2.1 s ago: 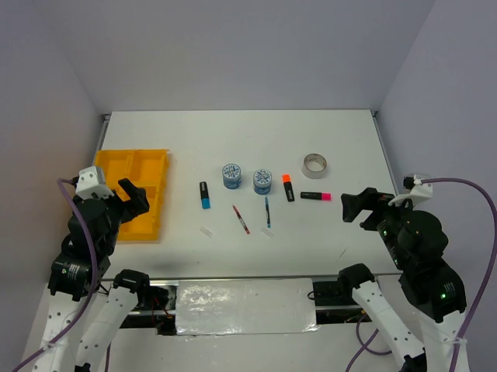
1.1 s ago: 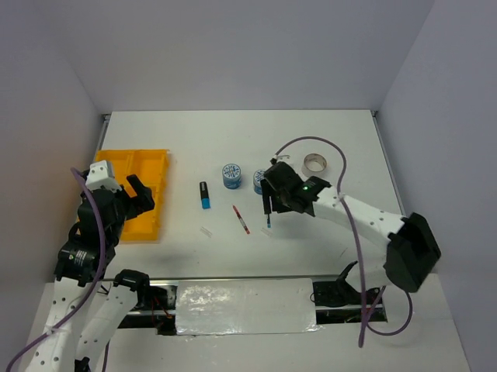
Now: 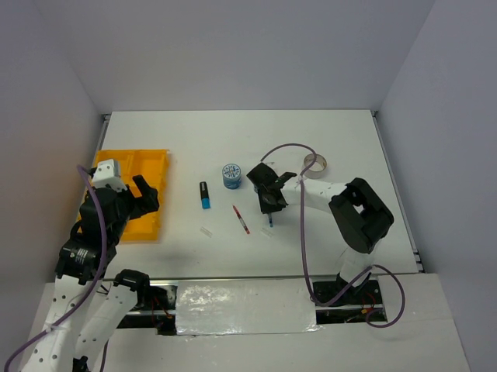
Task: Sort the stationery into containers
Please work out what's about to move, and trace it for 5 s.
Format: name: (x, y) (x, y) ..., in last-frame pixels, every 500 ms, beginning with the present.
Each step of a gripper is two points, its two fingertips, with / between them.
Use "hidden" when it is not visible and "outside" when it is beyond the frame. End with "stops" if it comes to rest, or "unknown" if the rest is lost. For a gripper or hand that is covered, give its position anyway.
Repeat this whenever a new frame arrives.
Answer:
blue pen: (269, 212) (283, 200) (286, 191) (288, 200) (285, 201) (282, 203) (280, 205) (275, 210) (248, 235) (228, 238) (226, 234)
clear pen cap: (206, 232) (206, 232) (206, 232) (206, 232) (206, 232) hidden hidden hidden hidden (213, 197) (217, 195)
robot's left gripper: (127, 196)/(156, 189) (133, 195)/(162, 189) (185, 214)/(210, 204) (188, 230)/(206, 213) (194, 237)/(209, 221) (198, 238)/(210, 225) (198, 239)/(206, 230) (201, 234)/(201, 234) (203, 212)/(204, 211) (211, 195)/(211, 194) (217, 192)/(218, 192)
robot's right gripper: (268, 210)/(271, 210) (283, 200)/(285, 200) (286, 190)/(288, 190) (288, 198)/(289, 198) (284, 200)/(286, 199) (281, 202)/(282, 201) (279, 203)/(281, 203) (275, 208)/(277, 208) (247, 233)/(248, 232) (222, 241)/(223, 240) (226, 232)/(227, 231)

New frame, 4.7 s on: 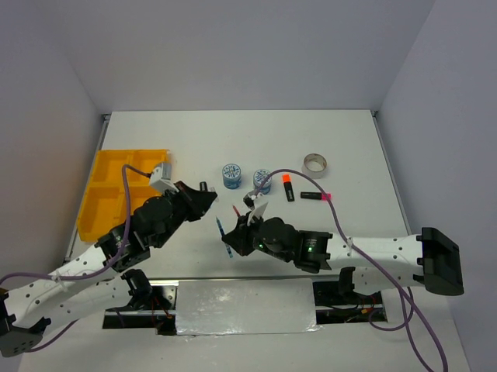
blue pen: (224, 237) (227, 232) (230, 229) (231, 227) (232, 224) (233, 219) (235, 215) (235, 209) (233, 203) (230, 202) (233, 207)
clear pen cap: (214, 195) (219, 195) (221, 196) (223, 197) (225, 197) (227, 195) (229, 191) (229, 187) (225, 182) (224, 180) (228, 184)
robot's left gripper: (214, 193)/(215, 193) (218, 192)/(218, 192) (221, 195)/(222, 195) (222, 196)/(223, 196) (225, 195)/(225, 195) (226, 194)/(227, 194) (230, 190)/(230, 190) (230, 188)/(231, 188) (231, 193)/(236, 195) (231, 192)/(234, 193) (236, 199)/(238, 201)
robot's right gripper: (224, 236)/(225, 235) (226, 230)/(228, 230) (229, 228)/(231, 227) (231, 227)/(232, 226) (232, 223)/(233, 223) (232, 218)/(233, 217) (235, 210)/(236, 210) (235, 208)/(236, 207) (232, 202)/(233, 202) (229, 201)/(230, 200) (223, 215)/(234, 203)

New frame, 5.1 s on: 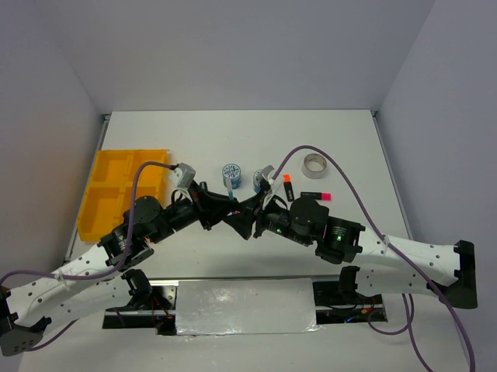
blue pen: (234, 208) (234, 208) (234, 208) (234, 207) (235, 207) (233, 209) (232, 209) (231, 208) (233, 204) (235, 197) (241, 197)
clear pen cap: (229, 185) (230, 186) (230, 186) (231, 185) (231, 184) (229, 186) (228, 186) (228, 185) (227, 183) (226, 175) (231, 175)
robot's left gripper: (236, 200)/(238, 202) (238, 200)/(240, 202) (234, 194)/(242, 204) (226, 181)/(242, 195) (221, 174)/(237, 185) (227, 176)/(238, 183) (227, 176)/(237, 182) (230, 178)/(234, 180) (231, 179)/(234, 181) (227, 173)/(230, 174) (227, 167)/(230, 168)
robot's right gripper: (223, 216)/(233, 204) (226, 211)/(229, 208) (227, 210)/(229, 208) (227, 208)/(229, 206) (227, 209)/(229, 207) (226, 212)/(228, 210) (225, 210)/(228, 208) (225, 210)/(228, 208) (227, 206)/(229, 204) (227, 196)/(229, 193) (226, 190)/(228, 187)

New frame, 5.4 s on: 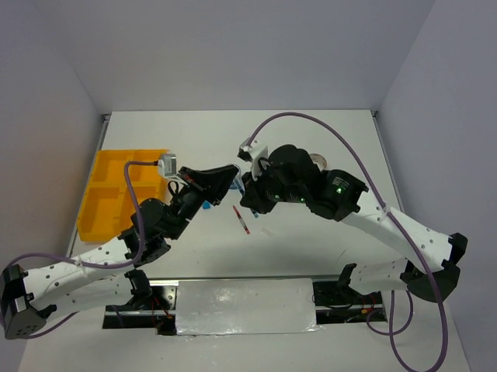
blue pen: (246, 197) (229, 201) (227, 201) (224, 202) (222, 204) (223, 204) (222, 204) (221, 204) (219, 204) (225, 204) (225, 201)
clear pen cap: (235, 175) (222, 180) (222, 180) (220, 180) (218, 182) (217, 183) (217, 182) (215, 182) (214, 182) (218, 183) (218, 179)
robot's left gripper: (237, 173)/(240, 174) (230, 182)/(240, 186) (214, 181)/(237, 190) (204, 178)/(226, 187) (208, 170)/(226, 177) (214, 174)/(224, 178) (219, 178)/(223, 179) (216, 177)/(220, 179) (215, 178)/(220, 180) (221, 182)/(225, 183) (223, 183)/(227, 184)
robot's right gripper: (239, 199)/(241, 197) (221, 206)/(223, 203) (219, 204)/(221, 202) (217, 203)/(219, 201) (214, 208)/(216, 206) (215, 207)/(217, 204) (215, 207)/(217, 204) (212, 207)/(214, 204) (211, 208)/(213, 205) (216, 207)/(218, 204) (222, 208)/(224, 205)

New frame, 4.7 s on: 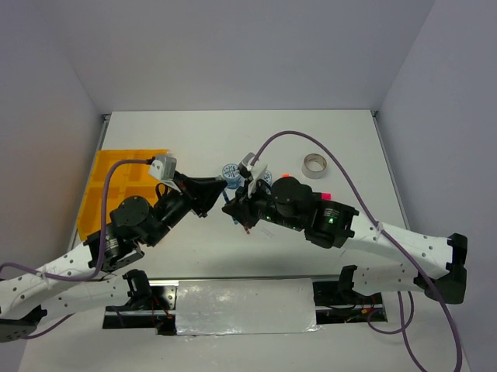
blue pen: (228, 204) (223, 199) (218, 203) (217, 203) (217, 202) (212, 199) (179, 172) hidden hidden hidden hidden
clear pen cap: (221, 183) (217, 178) (212, 181) (211, 180) (212, 180) (211, 180) hidden hidden hidden hidden hidden
robot's left gripper: (225, 182)/(228, 184) (213, 182)/(228, 188) (189, 162)/(209, 167) (212, 185)/(224, 190) (218, 190)/(222, 191) (214, 189)/(217, 190) (167, 161)/(171, 160) (139, 184)/(143, 184) (136, 195)/(139, 194) (135, 206)/(140, 203) (128, 211)/(141, 204)
robot's right gripper: (222, 204)/(224, 202) (216, 203)/(218, 201) (209, 208)/(211, 206) (210, 206)/(212, 204) (211, 205)/(213, 203) (204, 214)/(222, 194) (242, 223)/(261, 203) (258, 232)/(274, 211) (261, 242)/(274, 218) stops

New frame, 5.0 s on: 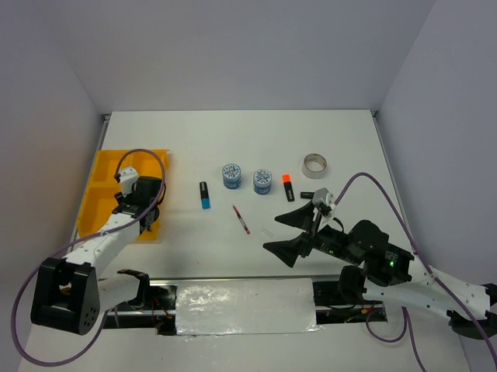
robot's left gripper: (129, 211)/(142, 205) (127, 172)/(152, 155) (146, 189)/(170, 182) (140, 205)/(168, 203) (146, 212)/(173, 211) (147, 212)/(174, 212) (156, 209)/(181, 207) (194, 219)/(219, 212) (225, 216)/(248, 204) (225, 222)/(245, 211) (232, 219)/(233, 219)
robot's right gripper: (261, 242)/(273, 217) (244, 240)/(263, 222) (250, 229)/(272, 216) (260, 238)/(273, 225) (262, 232)/(270, 224) (266, 232)/(268, 229) (265, 228)/(267, 226) (289, 192)/(292, 192) (303, 194)/(307, 194) (306, 199)/(309, 199) (301, 202)/(305, 202)

